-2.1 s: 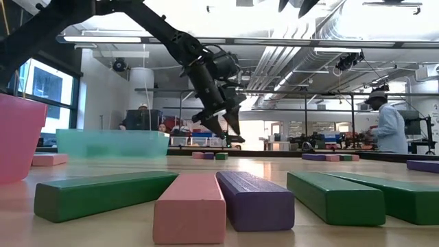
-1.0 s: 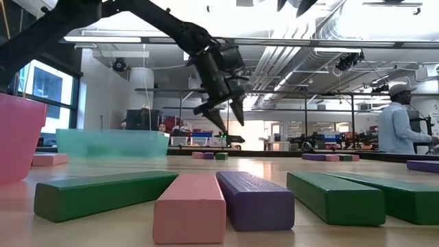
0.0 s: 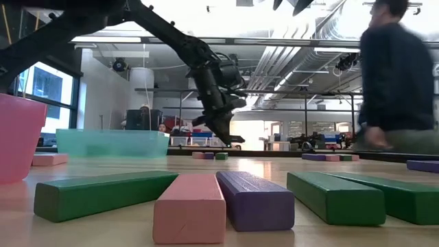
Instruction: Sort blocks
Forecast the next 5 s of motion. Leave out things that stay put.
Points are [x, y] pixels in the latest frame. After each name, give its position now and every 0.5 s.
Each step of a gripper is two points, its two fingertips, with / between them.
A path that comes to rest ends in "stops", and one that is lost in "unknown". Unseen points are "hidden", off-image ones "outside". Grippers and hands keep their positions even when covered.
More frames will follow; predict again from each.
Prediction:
green block: [222, 156] [222, 156] [222, 156] [222, 156] [222, 156] [222, 156] [221, 157] [218, 157] [243, 160] [267, 162] [272, 163]
pink block: [198, 156] [198, 156] [194, 156] [189, 156] stops
purple block: [209, 156] [209, 156] [204, 156] [200, 156] stops
robot's left gripper: [227, 143]/[227, 143] [223, 149]/[223, 149] [213, 153]/[213, 153] [203, 128]/[203, 128] [166, 13]/[166, 13] outside outside outside stops
robot's right gripper: [276, 11]/[291, 18] [275, 10]/[289, 17] [271, 8]/[286, 16] [265, 23]/[279, 29] [217, 90]/[218, 90] [216, 137]/[216, 137] [225, 151]/[225, 151] [225, 156]/[225, 156] [258, 139]/[258, 139] [274, 100]/[274, 100] [278, 99]/[282, 101]

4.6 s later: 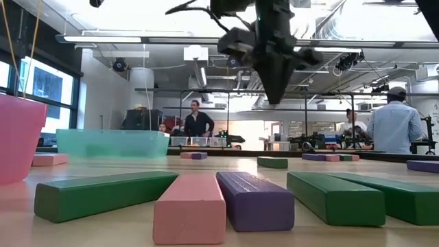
green block: [272, 163] [272, 163] [272, 163] [272, 163] [278, 163] [288, 127] [271, 19] hidden hidden hidden hidden
robot's right gripper: [277, 108]/[277, 108] [270, 104]/[279, 108] [255, 130]/[284, 139] [263, 153]/[292, 156] [277, 171]/[291, 171] [291, 128]/[295, 128] [271, 18]/[273, 22] outside outside outside outside

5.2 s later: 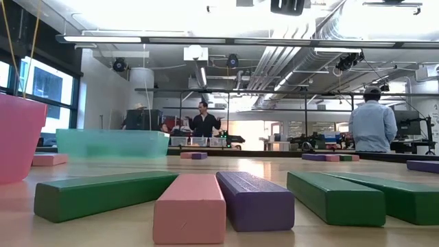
robot's left gripper: outside outside outside [178, 27]/[176, 26] [121, 112]/[122, 111] [119, 119]/[126, 118] [149, 76]/[158, 66] [176, 19]/outside [137, 32]/[130, 13] [127, 16]/outside [135, 13]/outside
robot's right gripper: outside outside outside outside outside outside outside outside outside outside [307, 24]/[366, 51]

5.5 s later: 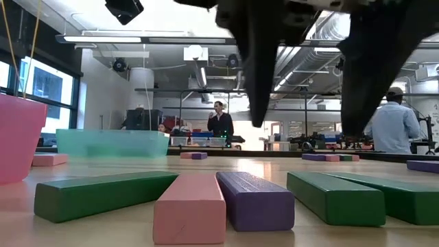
green block: [334, 198] [334, 198] [334, 198] [335, 198] [341, 197] [329, 194] hidden hidden hidden hidden [128, 10]
green block: [391, 198] [391, 198] [391, 198] [392, 197] [397, 193] stops
robot's left gripper: [135, 12]/outside [137, 11]/outside [137, 11]/outside [143, 6]/outside [144, 5]/outside outside outside outside outside outside outside
robot's right gripper: [274, 130]/[350, 138] [280, 137]/[321, 142] [281, 155]/[353, 163] [304, 189]/[383, 194] [317, 240]/[395, 245] [318, 113]/[328, 114] outside outside outside outside outside

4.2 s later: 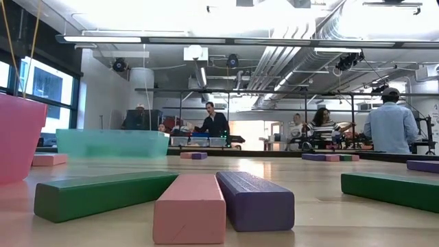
green block: hidden hidden [127, 27] [121, 104] [119, 123] hidden hidden hidden hidden hidden hidden
robot's left gripper: outside outside [120, 50]/[118, 50] [122, 104]/[122, 105] [117, 124]/[120, 125] [146, 82]/[152, 72] outside outside outside outside outside
robot's right gripper: outside outside outside outside outside outside outside outside/[192, 47] [91, 96]/[162, 122] [83, 161]/[148, 189] [90, 189]/[157, 216]

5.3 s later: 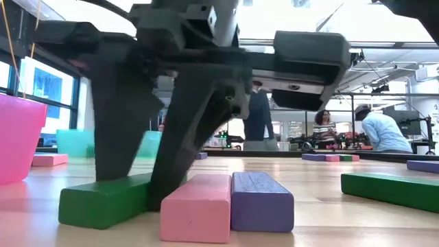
green block: [120, 200] [130, 84] hidden hidden hidden hidden hidden hidden hidden [126, 93] [118, 118]
pink block: [197, 208] [260, 214] stops
purple block: [261, 202] [321, 204] stops
robot's left gripper: outside outside outside outside outside outside outside outside outside [128, 60]/[129, 60] [118, 113]/[119, 113]
robot's right gripper: [135, 226]/[159, 233] [145, 83]/[155, 87] outside outside outside outside outside outside outside outside outside

